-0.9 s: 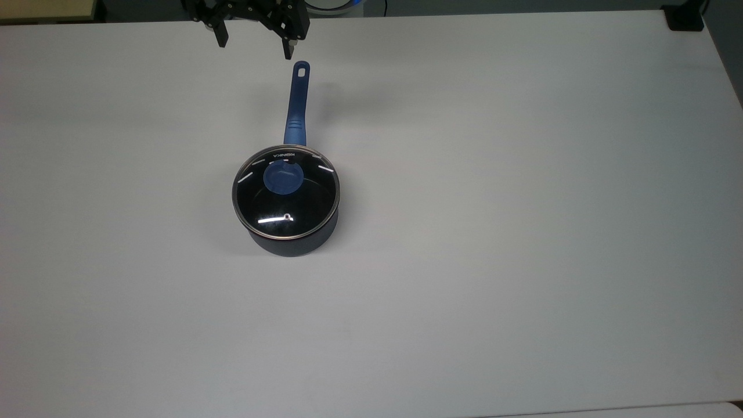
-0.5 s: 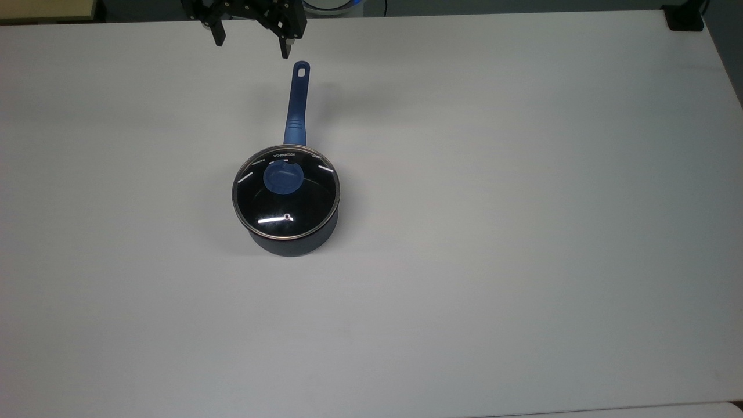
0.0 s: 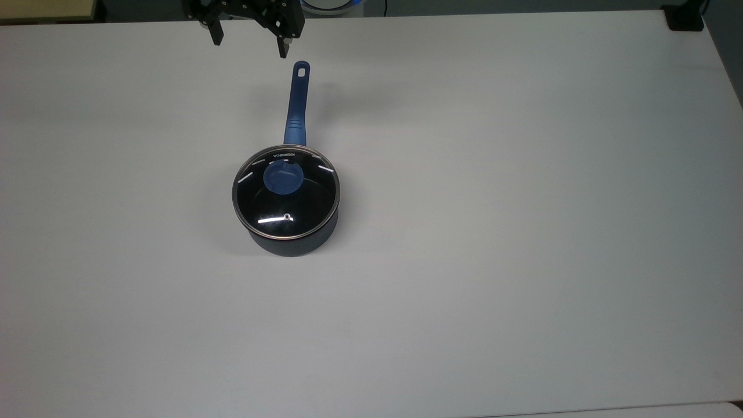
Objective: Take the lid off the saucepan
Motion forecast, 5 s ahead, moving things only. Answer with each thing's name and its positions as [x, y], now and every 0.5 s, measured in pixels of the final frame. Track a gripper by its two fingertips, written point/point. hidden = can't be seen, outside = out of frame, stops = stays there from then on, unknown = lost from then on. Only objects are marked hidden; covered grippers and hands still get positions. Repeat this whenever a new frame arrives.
gripper: [222, 41]/[281, 52] [222, 44]/[282, 54] [233, 96]/[291, 105] [238, 152]/[294, 162] [256, 169]/[311, 178] [264, 182]/[318, 190] [266, 183]/[317, 191] [267, 186]/[316, 188] [272, 188]/[311, 188] [273, 181]/[312, 181] [269, 173]/[308, 173]

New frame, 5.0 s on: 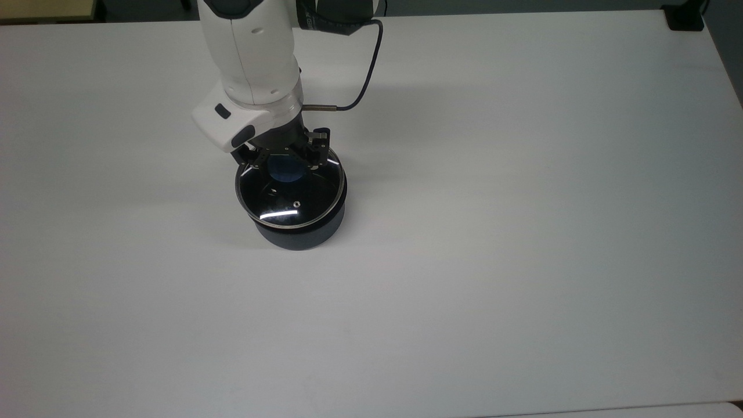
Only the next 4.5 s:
glass lid with blue knob: [290, 181] [250, 177] [186, 159] [164, 139] [172, 139] [175, 144] stops
gripper: [269, 173]/[308, 173] [231, 169]/[271, 170] [158, 151]/[198, 152] [142, 134]/[179, 131] [153, 136]/[188, 132] [156, 139]/[191, 133] [147, 140]/[196, 131] [157, 110]/[212, 110] [236, 55]/[296, 60] [251, 49]/[310, 54]

